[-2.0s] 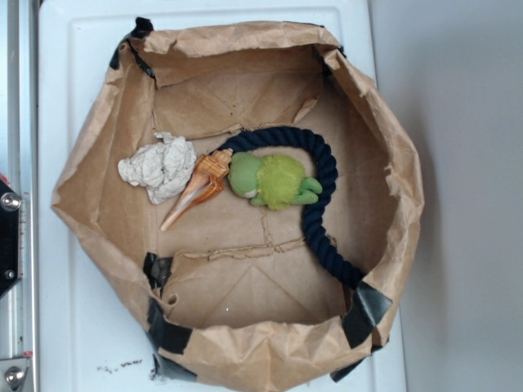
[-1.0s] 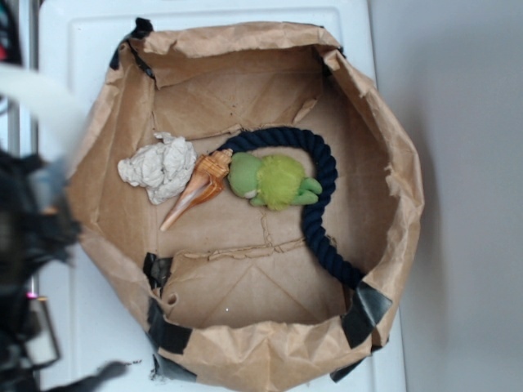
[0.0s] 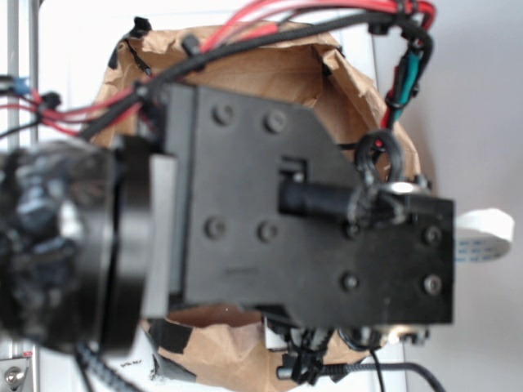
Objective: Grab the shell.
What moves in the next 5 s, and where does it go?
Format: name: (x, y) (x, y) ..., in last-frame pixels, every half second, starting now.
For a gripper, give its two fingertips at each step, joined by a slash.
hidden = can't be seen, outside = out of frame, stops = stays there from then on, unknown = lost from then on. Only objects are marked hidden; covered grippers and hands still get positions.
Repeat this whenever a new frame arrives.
black robot gripper: (298, 253)/(298, 176) (290, 251)/(290, 174) (282, 249)/(282, 171) (273, 243)/(273, 168) (263, 238)/(264, 165) (254, 232)/(255, 162) (266, 220)/(252, 157) (271, 216)/(255, 154) (272, 204)/(260, 157) (267, 191)/(260, 165) (263, 194)/(256, 167)

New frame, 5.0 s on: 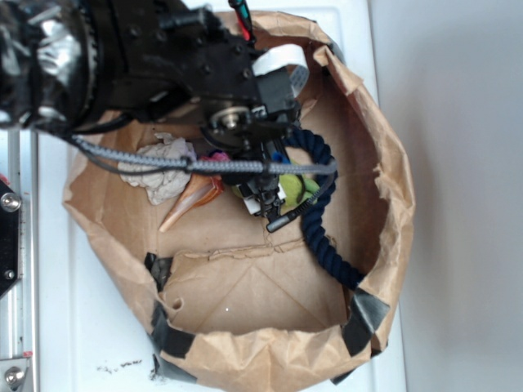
orange spiral seashell: (201, 185) (201, 185) (201, 185) (201, 185) (201, 185) (201, 185) (201, 185) (200, 180) (183, 179) (168, 200) hidden
black robot gripper: (263, 194)/(256, 167) (251, 199)/(241, 160) (232, 207)/(221, 152) (227, 207)/(210, 151) (226, 209)/(208, 153) (225, 208)/(204, 156) (223, 206)/(200, 160) (218, 193)/(201, 164) (202, 194)/(186, 163) (184, 220)/(173, 186) (204, 234)/(200, 198)

